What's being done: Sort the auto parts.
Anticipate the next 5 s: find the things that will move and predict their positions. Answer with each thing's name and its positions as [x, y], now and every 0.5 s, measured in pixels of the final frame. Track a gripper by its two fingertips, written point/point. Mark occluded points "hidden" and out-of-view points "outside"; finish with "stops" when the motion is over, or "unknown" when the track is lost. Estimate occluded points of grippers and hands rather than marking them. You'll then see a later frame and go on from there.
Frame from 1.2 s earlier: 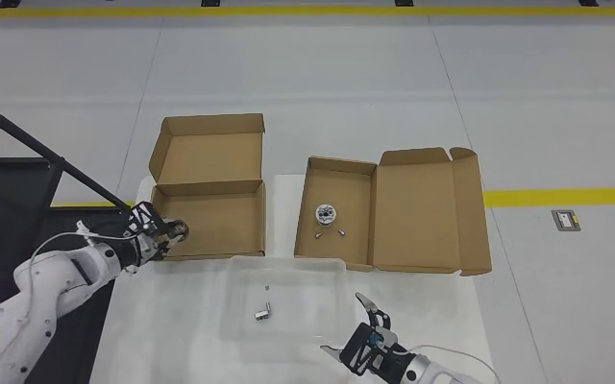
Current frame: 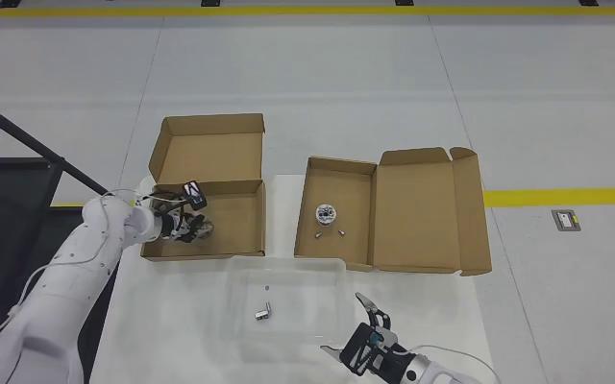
robot's left gripper: [203, 222]/[207, 230] [202, 225]/[208, 236] [193, 209]/[210, 239] [207, 197]/[220, 234] [232, 207]/[235, 258] [265, 270]/[249, 329] [261, 268]/[240, 334] [265, 274]/[253, 338] [268, 293]/[264, 333] [263, 301]/[263, 328] [261, 305]/[262, 327]

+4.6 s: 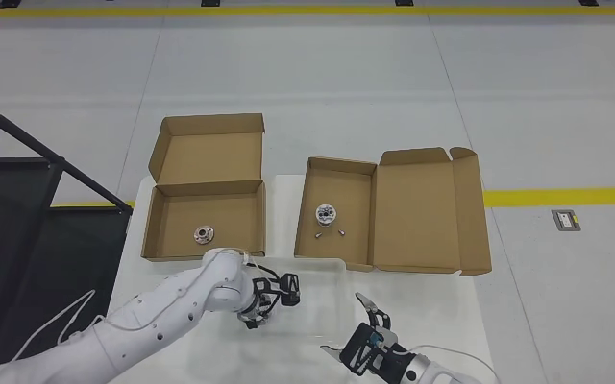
metal elbow fitting: [263, 313] [263, 313] [263, 313] [273, 307] [257, 294] [235, 279] [216, 259] [211, 236] [222, 231] stops
robot's left gripper: [263, 302]/[262, 328] [260, 306]/[261, 327] [260, 310]/[261, 322] [268, 310]/[268, 315] [254, 283]/[255, 288] [221, 270]/[223, 275] [217, 265]/[220, 270] [206, 237]/[208, 241] [222, 237]/[224, 241] [222, 229]/[229, 238] [222, 216]/[232, 231]

